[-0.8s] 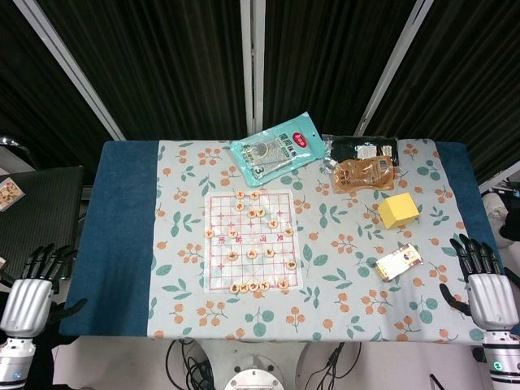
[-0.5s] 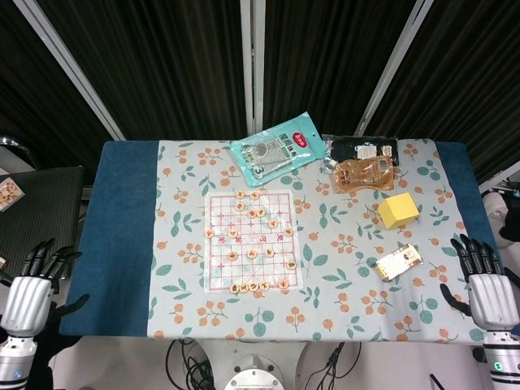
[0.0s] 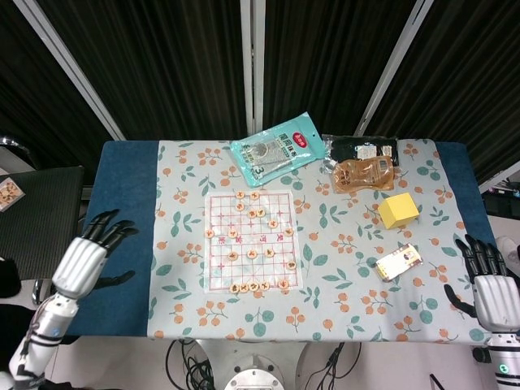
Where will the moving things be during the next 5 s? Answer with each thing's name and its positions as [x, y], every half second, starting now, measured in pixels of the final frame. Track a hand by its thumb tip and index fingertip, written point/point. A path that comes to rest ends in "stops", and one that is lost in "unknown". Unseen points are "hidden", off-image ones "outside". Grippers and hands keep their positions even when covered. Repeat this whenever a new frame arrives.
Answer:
left robot hand: [134, 272]/[138, 231] [209, 251]/[223, 221] [260, 243]/[277, 221] [283, 244]/[297, 225] [285, 244]/[299, 225] [281, 241]/[293, 224] [281, 242]/[291, 227] [283, 240]/[291, 228] [284, 239]/[291, 230] [283, 239]/[289, 231] [284, 235]/[289, 227]
right robot hand: [446, 284]/[456, 240] [460, 285]/[474, 240] [465, 284]/[481, 240] [466, 284]/[483, 240] [470, 285]/[488, 240] [473, 284]/[494, 240] [474, 284]/[495, 239] stops

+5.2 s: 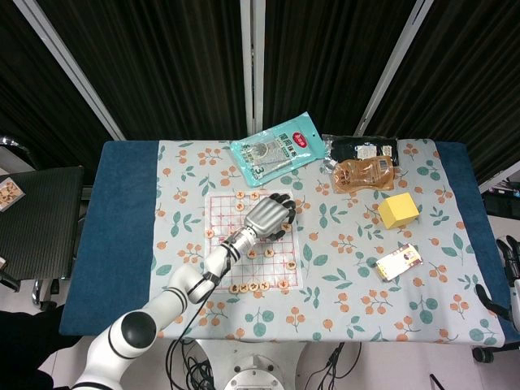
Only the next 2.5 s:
left robot hand: [284, 232]/[289, 223] [284, 227]/[288, 219] [286, 227]/[290, 218] [285, 223]/[298, 200] [240, 207]/[249, 180] [98, 260]/[91, 226]
right robot hand: [477, 284]/[497, 240] [478, 283]/[498, 238] [478, 280]/[498, 236] [478, 281]/[498, 236] [465, 282]/[483, 237] [453, 288]/[465, 244]

